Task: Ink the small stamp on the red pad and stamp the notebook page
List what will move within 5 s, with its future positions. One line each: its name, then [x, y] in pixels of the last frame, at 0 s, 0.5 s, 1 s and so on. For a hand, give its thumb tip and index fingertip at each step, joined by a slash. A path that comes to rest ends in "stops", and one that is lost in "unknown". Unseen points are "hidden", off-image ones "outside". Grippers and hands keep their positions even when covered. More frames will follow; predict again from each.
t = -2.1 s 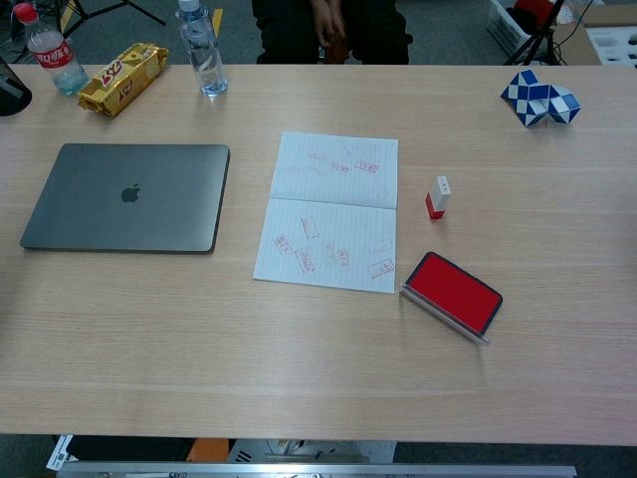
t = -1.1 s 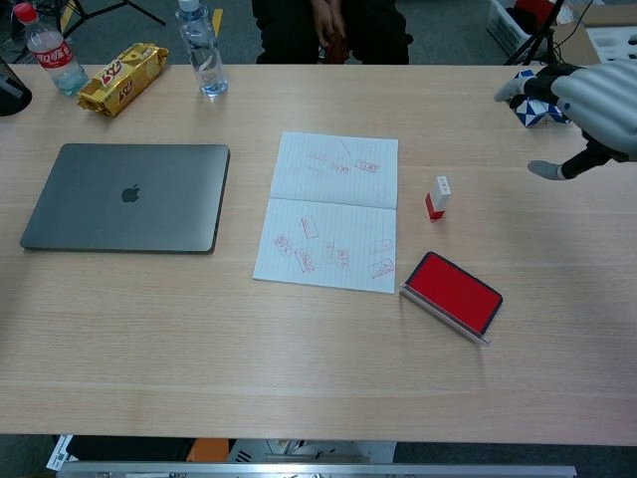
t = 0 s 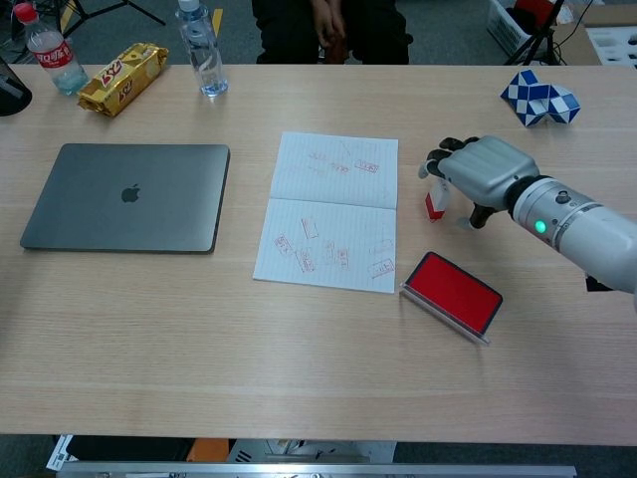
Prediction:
small white and red stamp: [438, 198] [438, 198] [435, 199] [428, 201] [426, 202] [426, 202] [427, 201] [428, 200] [428, 199] [424, 199] [444, 197]
right robot hand: [459, 222]/[422, 175] [474, 218]/[439, 171] [477, 227]/[443, 179] [461, 230]/[428, 183] [446, 219]/[421, 184] [432, 207]/[415, 179] [436, 201]/[421, 176] [435, 200]/[423, 179] [434, 197]/[426, 181] [431, 198]/[427, 185] [454, 194]/[448, 181]

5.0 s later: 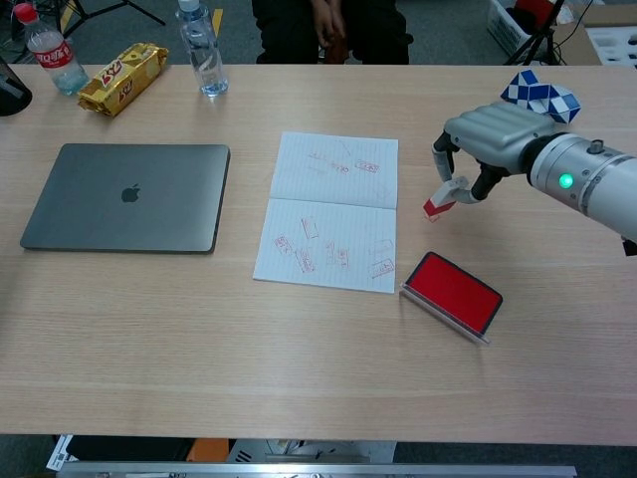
small white and red stamp: [444, 197] [449, 241] [446, 261] [444, 275] [445, 275] [444, 255] [416, 231] [372, 214] [348, 217] [340, 222] [340, 221]
right robot hand: [454, 194]/[448, 181] [456, 237]/[450, 225] [453, 260]/[445, 250] [450, 275]/[445, 266] [450, 275]/[445, 266] [450, 255]/[444, 245] [423, 230]/[415, 219] [377, 213]/[369, 202] [352, 216]/[345, 205] [343, 220]/[336, 209] [342, 220]/[336, 209]

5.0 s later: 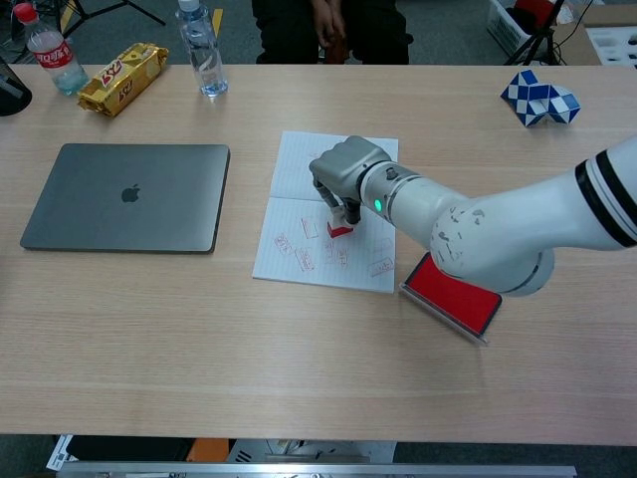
small white and red stamp: [340, 221] [340, 221] [345, 191] [338, 196] [333, 204] [334, 204] [334, 204] [334, 204] [333, 203] [334, 194] [346, 168]
right robot hand: [342, 220]/[336, 209] [342, 221]/[336, 210] [351, 190]/[342, 177] [343, 196]/[335, 182] [336, 203]/[328, 190] [336, 204]/[329, 191] [336, 205]/[330, 192] [336, 205]/[330, 192] [336, 204]/[329, 191] [337, 194]/[330, 180] [351, 168]/[344, 154]

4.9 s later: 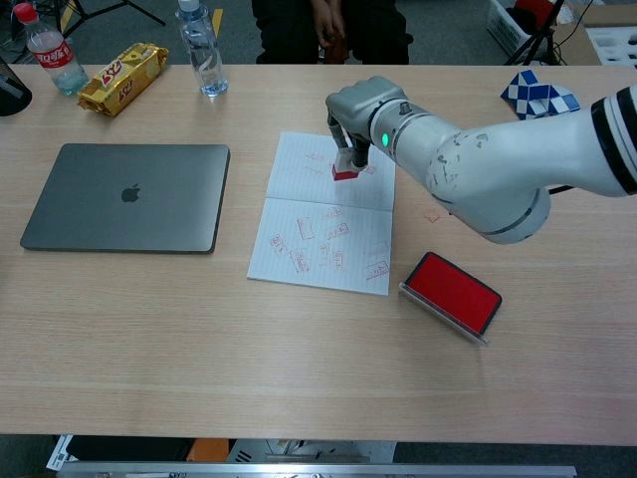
small white and red stamp: [346, 164] [346, 180] [347, 183] [347, 183] [346, 182] [353, 173] [380, 157] [435, 173] [439, 193] [435, 202] [432, 204]
right robot hand: [351, 164]/[344, 150] [350, 181]/[342, 166] [351, 186]/[343, 171] [350, 187]/[343, 172] [349, 188]/[343, 173] [356, 178]/[349, 162] [385, 160]/[376, 142] [439, 177]/[430, 159] [443, 197]/[435, 180] [439, 205]/[432, 189] [437, 207]/[429, 191]

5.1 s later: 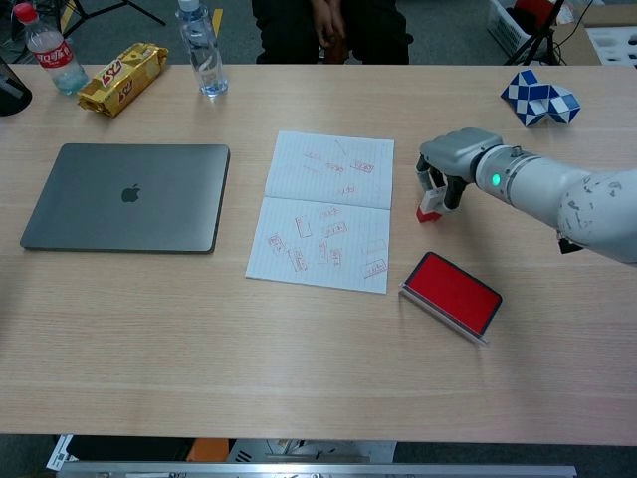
right robot hand: [437, 207]/[429, 191] [436, 209]/[427, 193] [436, 208]/[426, 192] [435, 209]/[425, 193] [434, 209]/[423, 193] [432, 209]/[421, 192] [432, 209]/[420, 191] [434, 209]/[421, 191] [440, 208]/[424, 189] [453, 199]/[435, 177] [516, 156]/[501, 127]

